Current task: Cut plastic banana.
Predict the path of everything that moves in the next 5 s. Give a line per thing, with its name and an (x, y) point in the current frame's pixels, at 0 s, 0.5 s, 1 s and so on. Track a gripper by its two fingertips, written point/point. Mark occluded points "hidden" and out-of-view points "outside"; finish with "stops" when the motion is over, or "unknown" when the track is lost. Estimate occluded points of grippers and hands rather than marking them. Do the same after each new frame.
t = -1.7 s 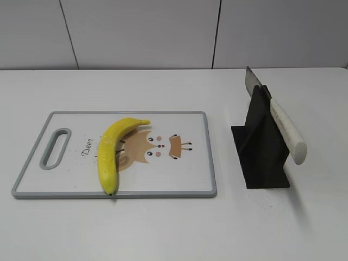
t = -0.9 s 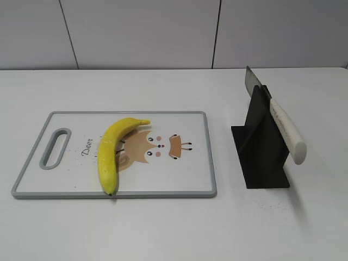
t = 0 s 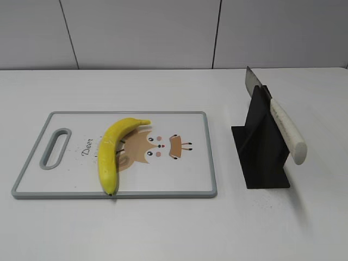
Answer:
white-handled knife: (276, 114) (276, 114) (276, 114) (276, 114) (276, 114) (276, 114) (276, 114) (278, 111) (280, 103) (282, 95) (269, 86)
robot's right gripper: outside outside outside outside (294, 103)/(329, 101) (271, 130)/(301, 127) (265, 134)/(283, 133) (271, 135)/(284, 134) (271, 129)/(284, 128) (278, 107)/(290, 106) (280, 88)/(290, 85)

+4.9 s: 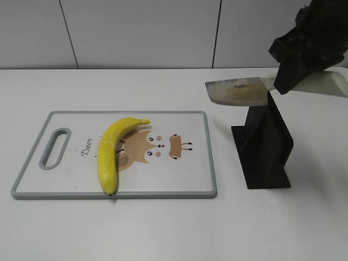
white-handled knife: (276, 88) (231, 76) (191, 72) (159, 81) (135, 90) (131, 90) (131, 99) (132, 110) (133, 120) (139, 132) (143, 136)
robot's left gripper: outside outside outside outside (52, 58)/(57, 92) (69, 80)/(72, 107) (75, 99)/(75, 100) (72, 105)/(72, 105) (76, 109)/(76, 110) (87, 131)/(87, 131) (95, 134)/(95, 135)
robot's right gripper: (280, 91)/(290, 88) (249, 60)/(255, 55) (215, 72)/(216, 65) (191, 89)/(190, 82) (172, 89)/(171, 82) (158, 88)/(159, 81) (161, 92)/(161, 85) (167, 113)/(167, 105) (172, 123)/(173, 115) (175, 141)/(176, 133) (179, 150)/(179, 143)

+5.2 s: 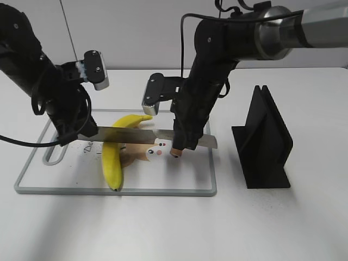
white-handled knife: (145, 136) (145, 135) (142, 136) (147, 108) (157, 77) (212, 62) (280, 82) (309, 107) (310, 118) (304, 125) (298, 133)
robot's left gripper: (95, 135)/(95, 136) (96, 139)/(96, 140) (89, 135)/(89, 139) (76, 97)/(80, 124) (44, 58)/(60, 86) outside/(3, 105) outside outside outside stops
robot's right gripper: (179, 149)/(179, 142) (178, 148)/(179, 140) (176, 141)/(177, 134) (180, 126)/(181, 120) (183, 96)/(187, 90) (199, 69)/(208, 66) (289, 90)/(300, 89) (314, 120)/(327, 121) (312, 134)/(326, 135) (305, 140)/(318, 141) (297, 149)/(309, 150)

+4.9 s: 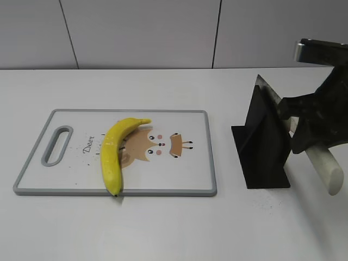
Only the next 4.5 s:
white-handled knife: (300, 133) (293, 133) (288, 132) (284, 131) stops
robot's right gripper: (298, 149)/(310, 150) (291, 153)/(303, 155) (283, 148)/(295, 149) (272, 142)/(302, 145) (287, 124)/(325, 122) outside outside outside outside outside

